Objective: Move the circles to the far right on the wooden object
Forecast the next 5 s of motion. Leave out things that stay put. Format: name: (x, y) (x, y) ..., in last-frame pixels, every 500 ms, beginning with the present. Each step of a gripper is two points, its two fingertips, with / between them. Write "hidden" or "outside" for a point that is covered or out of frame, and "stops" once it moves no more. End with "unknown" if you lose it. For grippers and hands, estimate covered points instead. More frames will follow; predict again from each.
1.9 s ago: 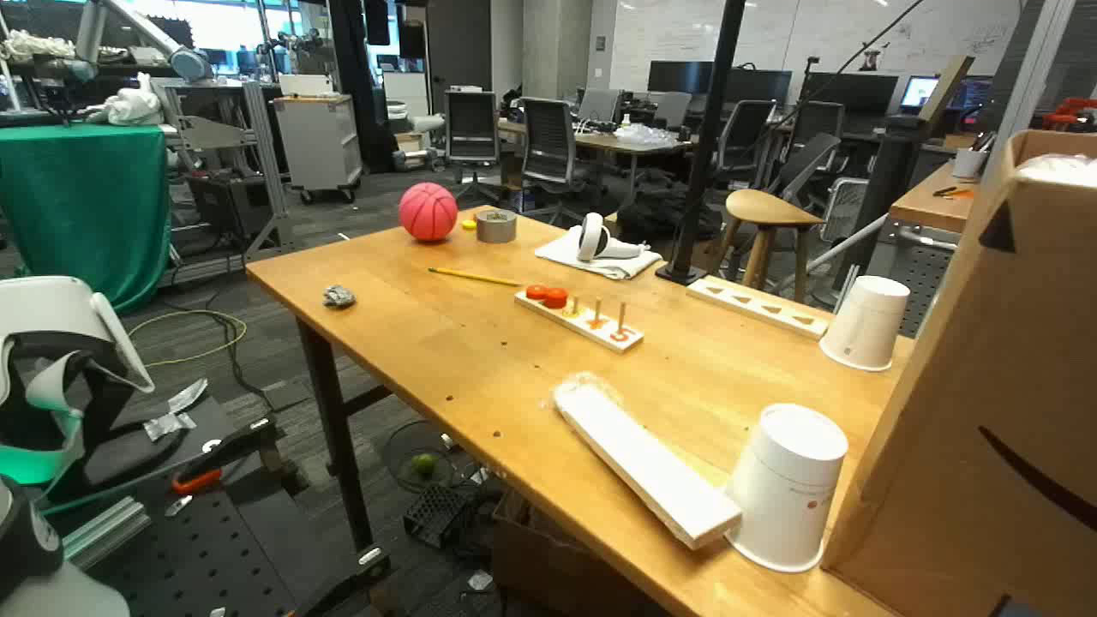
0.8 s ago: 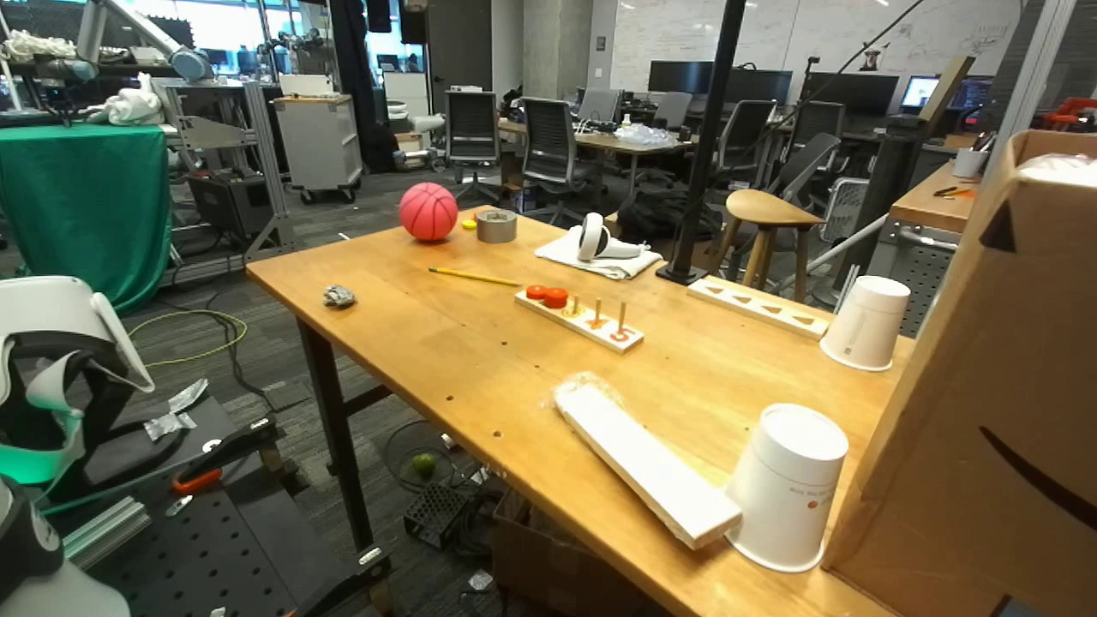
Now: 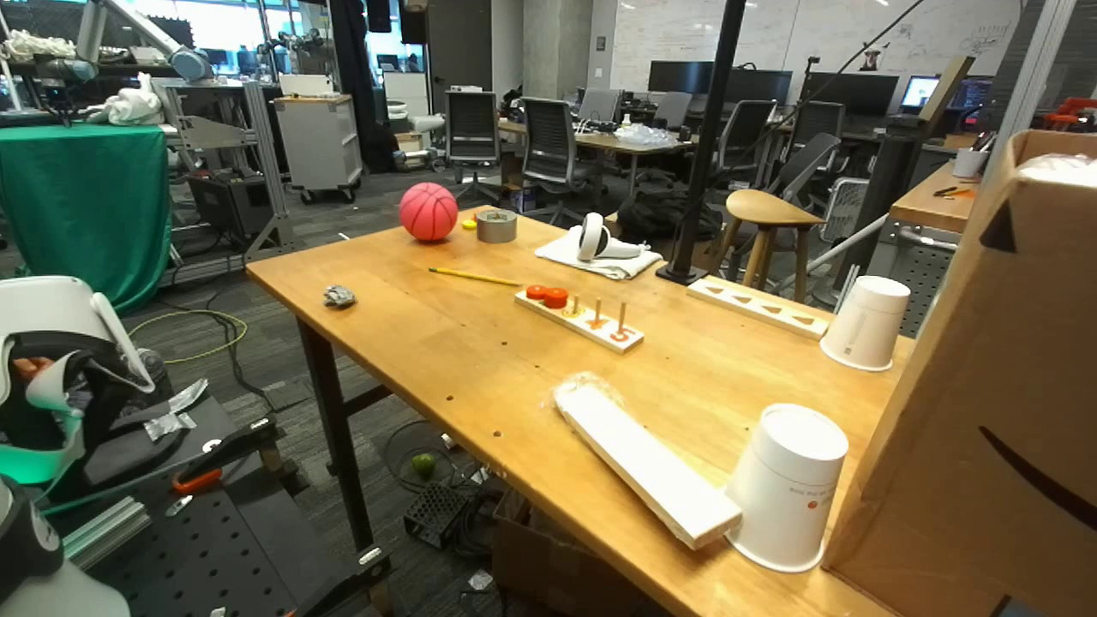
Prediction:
gripper: (411, 44)/(380, 33) (407, 54)/(374, 43) (400, 94)/(355, 82) (433, 148)/(384, 135) (502, 190)/(453, 176) (559, 221)/(507, 210) (567, 244)/(515, 233) (569, 269)/(518, 256) (574, 271)/(523, 257) (560, 280)/(509, 267) (572, 279)/(518, 274)

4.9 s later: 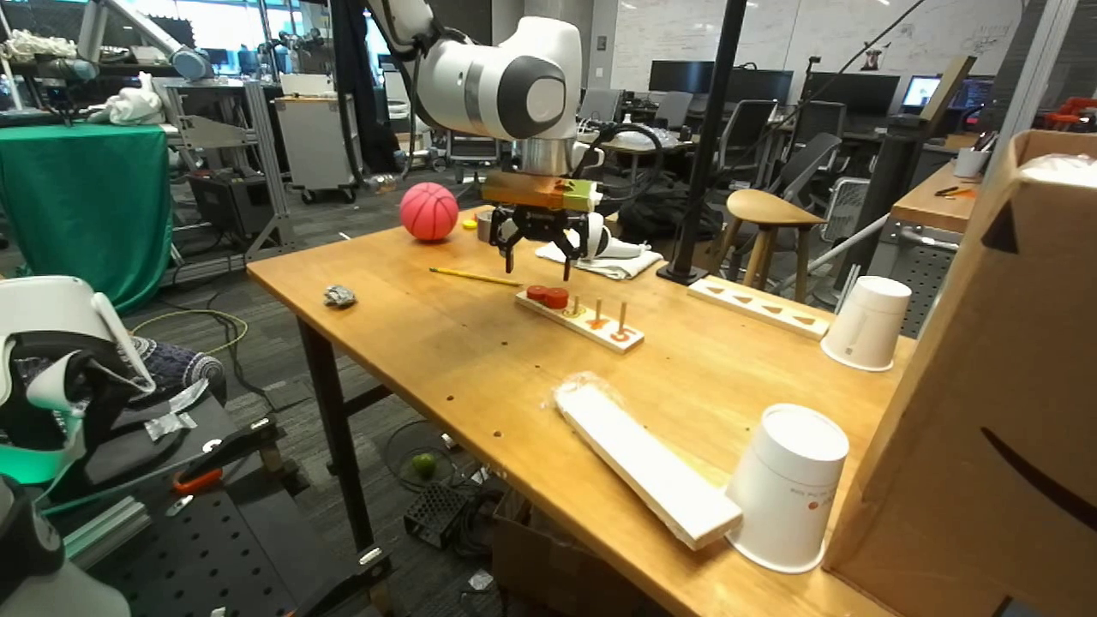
thick red ring stack: (555, 298) (555, 298) (555, 298) (555, 298) (555, 298) (555, 298) (559, 293) (565, 285) (582, 270) (612, 262) (634, 271)
gripper: (564, 278)/(511, 271) (581, 281)/(527, 278) (559, 285)/(507, 286) (573, 283)/(522, 285) (584, 289)/(533, 292) (582, 293)/(534, 296) (567, 297)/(544, 299) (572, 288)/(550, 291) (591, 268)/(568, 272) (627, 258)/(601, 262) (648, 271)/(621, 274)

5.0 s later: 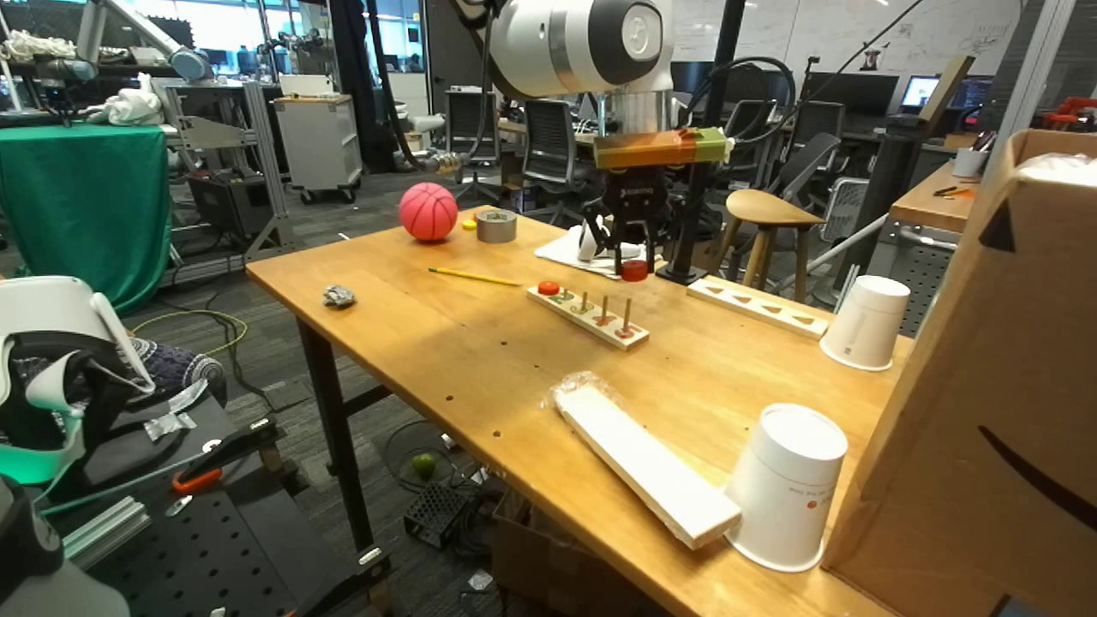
thick red ring stack: (634, 271) (629, 290) (632, 293) (635, 294) (632, 293) (628, 291) (624, 290) (628, 291) stops
gripper: (648, 271)/(621, 274) (644, 291)/(616, 292) (642, 292)/(614, 292) (651, 294)/(622, 295) (639, 292)/(611, 291) (635, 291)/(608, 289) (638, 291)/(611, 291) (643, 293)/(615, 292) stops

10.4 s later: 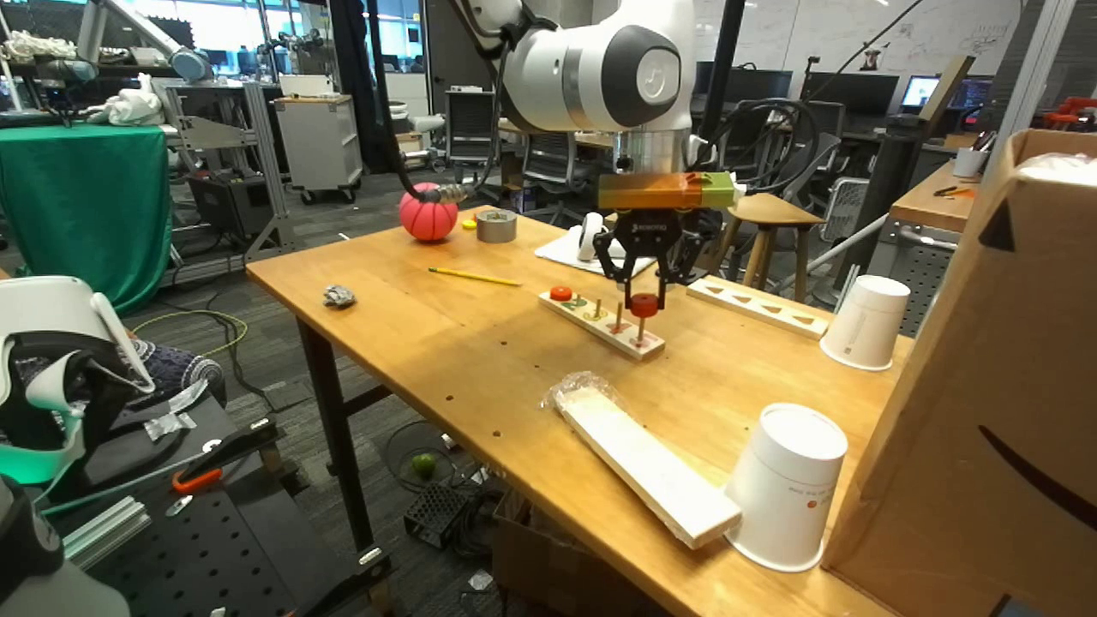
thick red ring stack: (644, 305) (642, 322) (639, 336) stops
thin red ring: (560, 293) (560, 293) (560, 293) (560, 293) (560, 293) (560, 293) (560, 293) (561, 293) (566, 293) (566, 286) (591, 268)
gripper: (659, 307)/(630, 307) (659, 310)/(624, 309) (660, 308)/(597, 304) (630, 274)/(572, 275) (593, 259)/(539, 261) (587, 277)/(535, 277) (588, 286)/(537, 286) (585, 293)/(545, 293) (578, 295)/(555, 294) (576, 290)/(553, 290) (594, 263)/(570, 264)

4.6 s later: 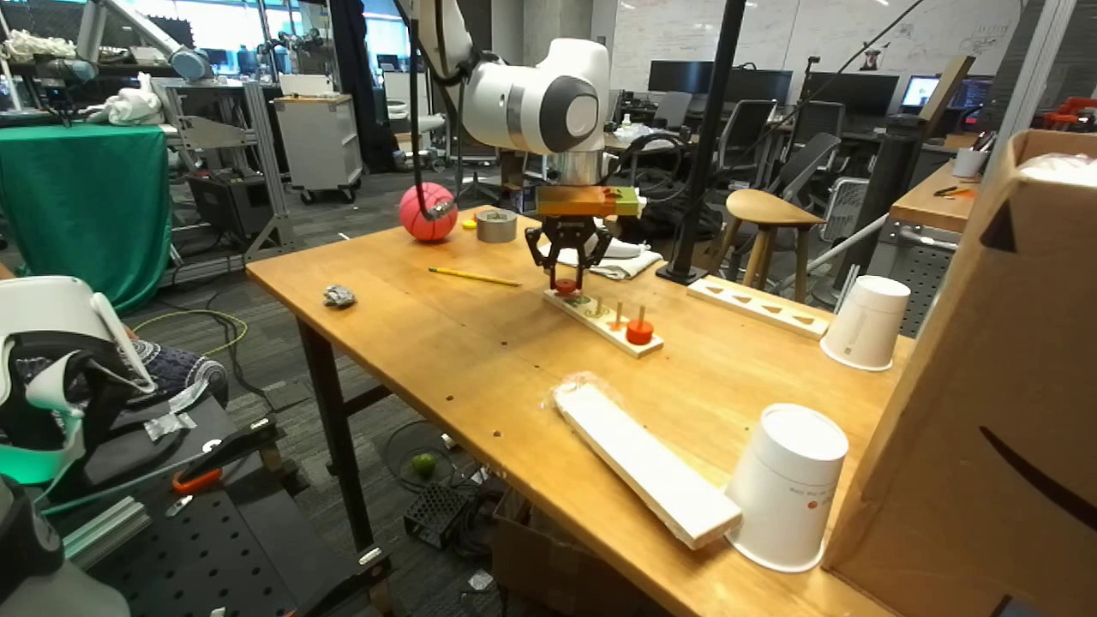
thin red ring: (566, 284) (597, 263) (631, 261) (650, 279) (645, 295) (635, 302) (635, 303) (637, 302) (644, 300) (648, 318) (646, 326)
gripper: (577, 287)/(554, 288) (602, 257)/(579, 259) (647, 262)/(621, 264) (669, 281)/(641, 282) (664, 297)/(635, 296) (648, 307)/(619, 305) (649, 307)/(620, 305) (652, 306)/(623, 304) (660, 304)/(632, 302) (663, 321)/(634, 319) (683, 301)/(626, 297)

